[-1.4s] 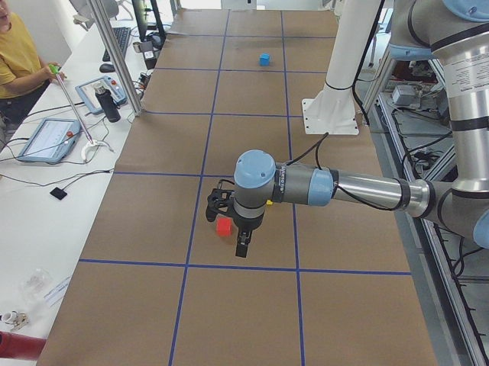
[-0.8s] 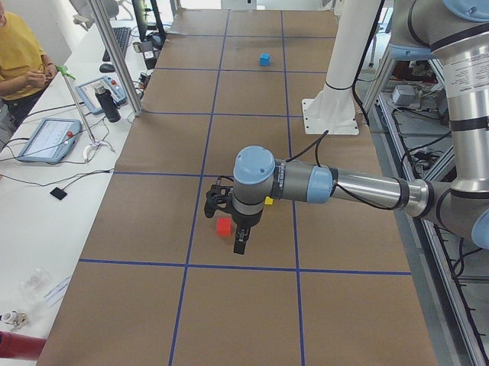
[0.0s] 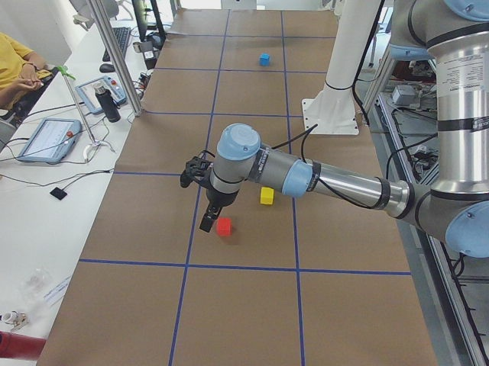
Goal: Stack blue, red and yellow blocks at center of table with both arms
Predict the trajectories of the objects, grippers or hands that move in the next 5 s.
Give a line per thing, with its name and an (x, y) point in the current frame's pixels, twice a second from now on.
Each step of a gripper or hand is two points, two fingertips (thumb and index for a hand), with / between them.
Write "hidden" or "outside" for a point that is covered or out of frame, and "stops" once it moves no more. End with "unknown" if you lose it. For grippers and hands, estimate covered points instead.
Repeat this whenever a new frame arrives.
blue block: (264, 59) (264, 59) (264, 59) (264, 59) (264, 59) (260, 64) (252, 71) (245, 79) (242, 90) (240, 103) (238, 111)
hand on the left: (34, 80)/(40, 84) (37, 78)/(43, 81) (40, 75)/(45, 79) stops
hand on the right: (25, 75)/(33, 82) (32, 72)/(36, 79) (38, 69)/(38, 76) (43, 67)/(41, 73) stops
robot's left gripper: (206, 229)/(219, 206) (200, 226)/(214, 203) (198, 224)/(213, 202) (198, 224)/(213, 202) (198, 224)/(213, 202) (198, 224)/(213, 202) (198, 225)/(213, 202) (199, 227)/(213, 204) (199, 229)/(213, 206) stops
robot's right gripper: (238, 5)/outside (237, 16)/(236, 12) (247, 39)/(248, 33) (258, 58)/(259, 50) (264, 63)/(265, 54) (264, 64)/(265, 58) (261, 67)/(261, 62) (245, 81)/(246, 76) (234, 101)/(235, 95) (237, 114)/(237, 108) (238, 117)/(239, 106)

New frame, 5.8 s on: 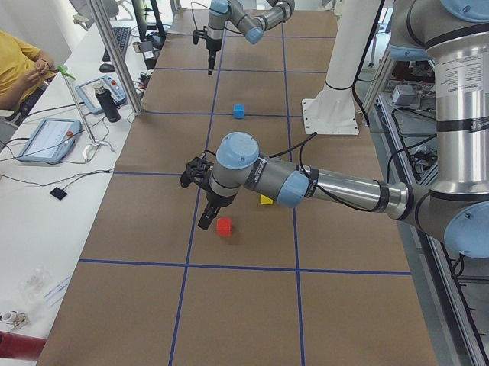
red block: (224, 226) (224, 226) (224, 226) (224, 226) (224, 226) (224, 226) (224, 226) (221, 185) (219, 139) (225, 125) (233, 113)
hand on the left: (38, 70)/(43, 73) (38, 71)/(43, 74) (38, 72)/(42, 74) (37, 72)/(42, 75) (35, 72)/(39, 75) (32, 72)/(36, 75) (29, 72)/(32, 75) stops
hand on the right: (43, 63)/(40, 68) (42, 62)/(39, 68) (42, 62)/(39, 67) (41, 61)/(39, 67) (44, 64)/(44, 69) (47, 67)/(50, 71) (50, 70)/(55, 73) outside outside outside outside
robot's left gripper: (205, 225)/(219, 202) (223, 227)/(229, 203) (223, 239)/(229, 217) (215, 235)/(220, 214) (216, 237)/(221, 217) (219, 239)/(224, 219) (220, 233)/(224, 221) (214, 202)/(218, 192) (215, 147)/(217, 139) (228, 114)/(229, 107) (237, 108)/(238, 101)
robot's right gripper: (210, 76)/(210, 67) (207, 33)/(204, 26) (220, 11)/(215, 5) (235, 2)/outside (238, 2)/outside (240, 2)/outside (240, 3)/outside (242, 4)/outside (248, 5)/outside stops

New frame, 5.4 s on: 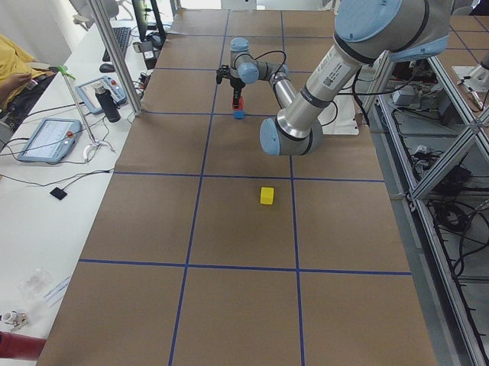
robot's left gripper: (237, 109)/(238, 103) (237, 110)/(238, 103) (237, 110)/(239, 101) (237, 106)/(240, 94) (245, 129)/(249, 115) (260, 168)/(263, 152) (265, 194)/(266, 177) (265, 200)/(266, 182) (270, 202)/(272, 185) stops

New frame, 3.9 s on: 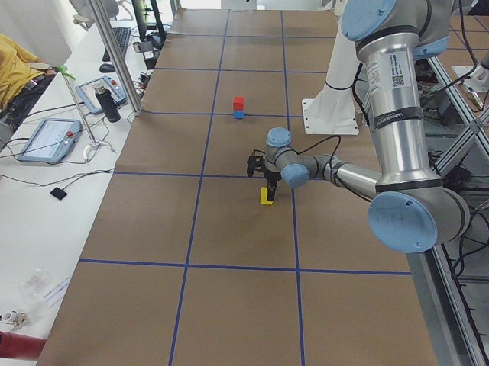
yellow block: (267, 196) (266, 194) (266, 193) (264, 184) (255, 154) (247, 128) (243, 111) (238, 95) stops
hand on the right: outside outside outside outside outside outside outside (50, 69)/(56, 71) (46, 58)/(50, 58) (8, 46)/(2, 41) (7, 45)/(1, 40)
robot's left gripper: (269, 201)/(271, 184) (270, 201)/(272, 185) (268, 202)/(272, 187) (268, 198)/(271, 189) (261, 176)/(264, 167) (249, 129)/(251, 121) (242, 102)/(242, 95) stops

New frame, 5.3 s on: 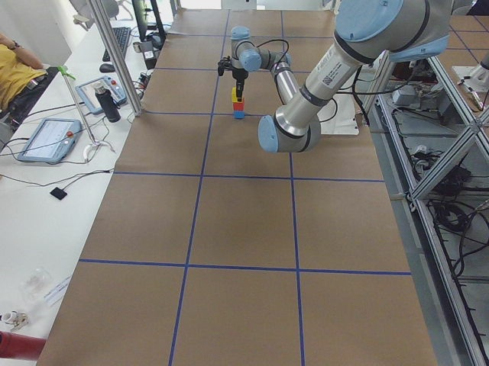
robot's left gripper: (240, 103)/(241, 96) (240, 102)/(242, 96) (240, 102)/(242, 91) (235, 99)/(239, 87) (220, 129)/(229, 115) (212, 199)/(222, 179) (231, 249)/(236, 224) (246, 268)/(250, 241) stops

